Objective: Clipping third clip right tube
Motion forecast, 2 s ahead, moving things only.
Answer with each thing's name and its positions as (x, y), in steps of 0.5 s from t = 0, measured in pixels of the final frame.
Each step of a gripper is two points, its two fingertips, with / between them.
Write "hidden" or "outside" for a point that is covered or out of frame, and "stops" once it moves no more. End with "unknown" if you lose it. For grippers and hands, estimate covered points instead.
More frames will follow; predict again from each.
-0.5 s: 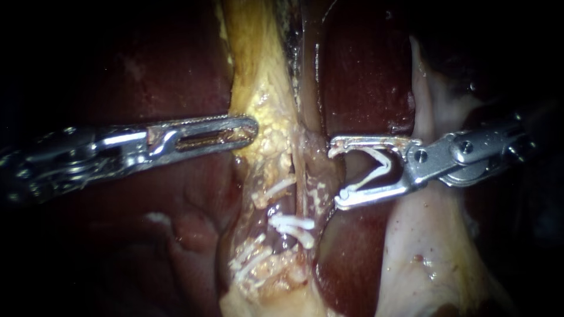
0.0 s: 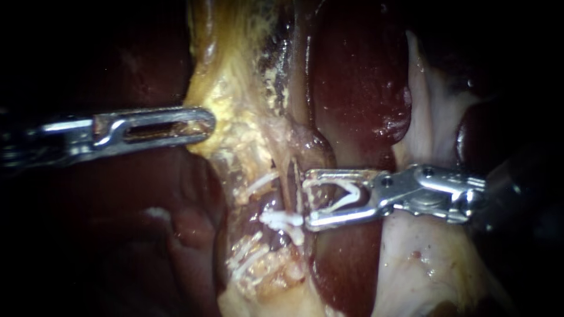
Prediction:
white polymer clip: (334, 195) (298, 192) (285, 191) (272, 189) (264, 188)
left gripper: (215, 121)/(211, 129) (201, 125)/(196, 133) stops
right gripper: (304, 176)/(308, 225) (270, 173)/(276, 213) (256, 177)/(260, 206) (242, 182)/(245, 198) (234, 185)/(235, 194)

